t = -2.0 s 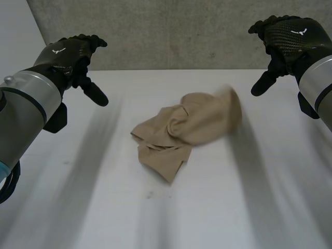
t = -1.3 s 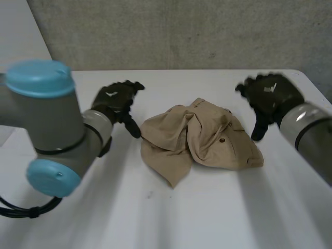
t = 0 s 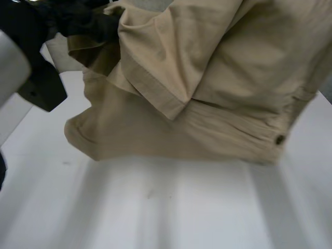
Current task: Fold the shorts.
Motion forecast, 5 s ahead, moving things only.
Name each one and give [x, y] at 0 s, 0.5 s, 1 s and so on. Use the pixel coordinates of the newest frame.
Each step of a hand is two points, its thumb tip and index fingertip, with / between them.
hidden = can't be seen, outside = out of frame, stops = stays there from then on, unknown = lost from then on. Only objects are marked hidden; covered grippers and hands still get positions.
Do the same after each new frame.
khaki shorts: [193, 81] [183, 101] [172, 121] [166, 133] [166, 133] [166, 132] [168, 130] [170, 132] [169, 134] [153, 148] [145, 147]
left black robot hand: [115, 32]/[117, 22] [113, 65]/[112, 42] [110, 97]/[108, 63] [104, 131]/[103, 92] [94, 166]/[98, 133] [91, 181]/[97, 150] [100, 187]/[106, 155] [119, 190]/[125, 159] [117, 160]/[122, 144] [95, 143]/[102, 128] [83, 111]/[89, 98]
right black robot hand: outside outside outside [230, 125]/[217, 86] [224, 156]/[211, 129] [223, 161]/[213, 143] [242, 146]/[234, 129] [244, 153]/[238, 136] [245, 157]/[238, 137] [242, 169]/[230, 130] [211, 197]/[195, 152]

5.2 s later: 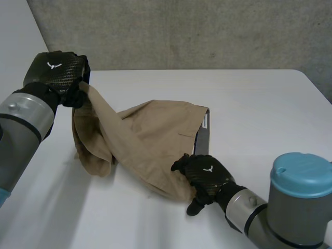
khaki shorts: [144, 143] [143, 139] [165, 155] [181, 171] [169, 31] [177, 80] [185, 130] [192, 167] [192, 155] [192, 144] [191, 140]
left black robot hand: [82, 95]/[86, 82] [85, 99]/[88, 86] [94, 154]/[100, 138] [110, 169]/[119, 151] outside outside outside [113, 163]/[121, 143] [122, 137]/[130, 108] [131, 111]/[140, 74] [135, 105]/[143, 70]
right black robot hand: [190, 212]/[173, 168] [204, 168]/[200, 152] [249, 142]/[239, 125] [250, 157]/[234, 139] outside outside outside [268, 171]/[251, 149] [257, 143]/[243, 114] [246, 115]/[236, 80] [243, 111]/[234, 76]

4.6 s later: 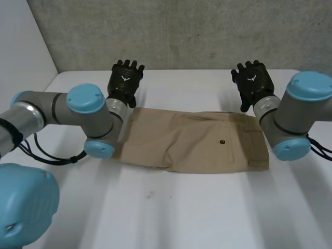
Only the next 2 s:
left black robot hand: [133, 105]/[142, 67] [135, 105]/[144, 71] [136, 108]/[144, 75] [132, 127]/[140, 89] [130, 148]/[138, 106]
right black robot hand: [244, 109]/[234, 73] [243, 112]/[235, 77] [249, 117]/[241, 79] [258, 138]/[251, 103] [259, 163]/[253, 140]

